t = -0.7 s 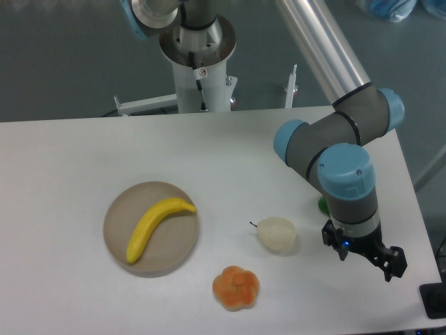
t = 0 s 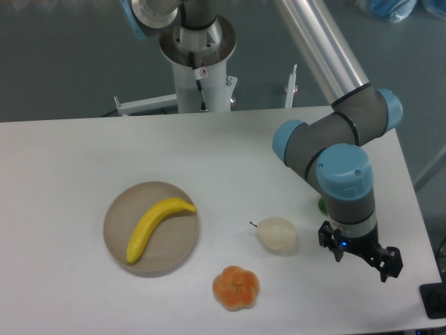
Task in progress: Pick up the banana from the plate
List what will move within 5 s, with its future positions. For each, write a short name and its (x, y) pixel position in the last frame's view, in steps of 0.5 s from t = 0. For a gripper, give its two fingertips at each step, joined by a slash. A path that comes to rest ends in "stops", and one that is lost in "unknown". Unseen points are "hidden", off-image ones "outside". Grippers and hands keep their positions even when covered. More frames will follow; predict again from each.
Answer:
yellow banana: (153, 223) (153, 223) (153, 223) (153, 223) (153, 223) (153, 223) (153, 223) (154, 223) (155, 222) (175, 217) (228, 209)
gripper: (385, 276)/(343, 257) (353, 249)/(313, 233) (272, 231)/(233, 218) (189, 227)/(156, 210) (162, 219)/(133, 200) (162, 224)/(134, 206) (163, 226)/(135, 209) (156, 227)/(143, 220) (156, 227)/(144, 220) (170, 222)/(158, 214) (231, 213)/(217, 206)

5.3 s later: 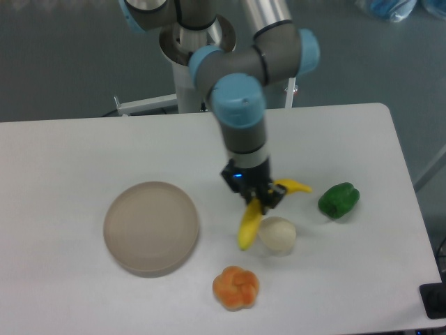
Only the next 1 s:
yellow banana: (266, 206) (312, 203) (319, 209)
gripper: (269, 210)/(254, 203) (313, 209)/(297, 203) (318, 216)/(301, 209)

